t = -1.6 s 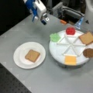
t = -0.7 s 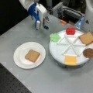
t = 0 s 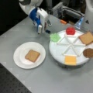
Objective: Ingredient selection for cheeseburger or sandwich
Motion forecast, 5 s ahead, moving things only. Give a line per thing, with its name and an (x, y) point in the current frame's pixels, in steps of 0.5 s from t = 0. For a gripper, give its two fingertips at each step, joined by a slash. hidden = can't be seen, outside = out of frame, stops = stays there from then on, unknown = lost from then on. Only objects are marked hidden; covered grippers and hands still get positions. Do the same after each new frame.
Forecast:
gripper: (50, 33)/(51, 27) (51, 34)/(53, 28) (52, 35)/(53, 29) (52, 36)/(53, 30) (52, 36)/(53, 30) (53, 37)/(54, 31) (52, 37)/(53, 30) (53, 37)/(54, 31) (53, 36)/(54, 33) (53, 35)/(53, 35) (52, 35)/(52, 35)

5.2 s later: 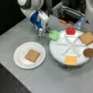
green lettuce leaf: (54, 35) (52, 31) (46, 31) (39, 32) (33, 33) (30, 38) (27, 44) (29, 48) (29, 51) (28, 51) (28, 52)
gripper: (51, 33)/(51, 33) (49, 30)/(49, 29) (44, 28)/(44, 28) (37, 26)/(38, 26) (29, 31)/(29, 31) (24, 36)/(24, 36) (24, 42)/(24, 42) (26, 47)/(26, 47) (27, 49)/(27, 49) (25, 49)/(26, 49) (25, 50)/(26, 50)

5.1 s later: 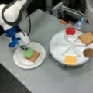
green lettuce leaf: (28, 52) (29, 52) (30, 53) (30, 53) (30, 53) (31, 54) (33, 57) stops
gripper: (26, 50)/(26, 50) (27, 51)/(27, 51) (27, 51)/(27, 51) (27, 51)/(27, 51) (27, 51)/(28, 51) (28, 51)/(28, 51) (27, 52)/(30, 52) (26, 51)/(31, 51) (27, 48)/(33, 49) (30, 44)/(37, 47) (36, 39)/(44, 46)

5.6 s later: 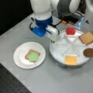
gripper: (44, 36)/(52, 42) (54, 36)/(64, 41) (58, 38)/(69, 44) (62, 39)/(72, 46) (64, 38)/(74, 45) (65, 39)/(75, 45) (65, 40)/(76, 46) (66, 41)/(77, 47) (66, 42)/(77, 48) stops

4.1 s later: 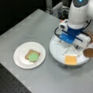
bread slice: (88, 38) (88, 38) (88, 38) (87, 37) (87, 37) hidden hidden hidden hidden hidden hidden
brown burger patty: (89, 53) (89, 53) (89, 52) (89, 52) (90, 51) (90, 50) (90, 47) (90, 44) (89, 41) stops
yellow cheese slice: (71, 60) (71, 60) (71, 60) (72, 60) (73, 60) (75, 60) (78, 59) (82, 58) (85, 57) (85, 56) (85, 56)
gripper: (66, 41)/(77, 48) (66, 42)/(77, 47) (66, 42)/(77, 47) (65, 42)/(77, 47) (65, 43)/(77, 47) (64, 44)/(76, 46) (63, 45)/(76, 46) (63, 45)/(76, 45) (63, 45)/(76, 44) (64, 44)/(76, 43) (65, 44)/(77, 43)

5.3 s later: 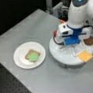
red tomato slice: (58, 34) (58, 34) (57, 35) (56, 35) (56, 35) (56, 36) (55, 37) stops
brown burger patty: (89, 41) (89, 41) (88, 40) (88, 39) (88, 39) (88, 38) (87, 38) stops
yellow cheese slice: (85, 56) (86, 56) (86, 55) (87, 55) (87, 55) (88, 54) (88, 54) stops
gripper: (65, 44)/(78, 43) (67, 46)/(78, 43) (67, 46)/(78, 42) (67, 46)/(77, 43) (66, 47)/(77, 43) (67, 48)/(76, 42) (66, 48)/(76, 43) (66, 48)/(76, 43) (66, 48)/(77, 43) (67, 47)/(77, 42) (68, 46)/(78, 41)

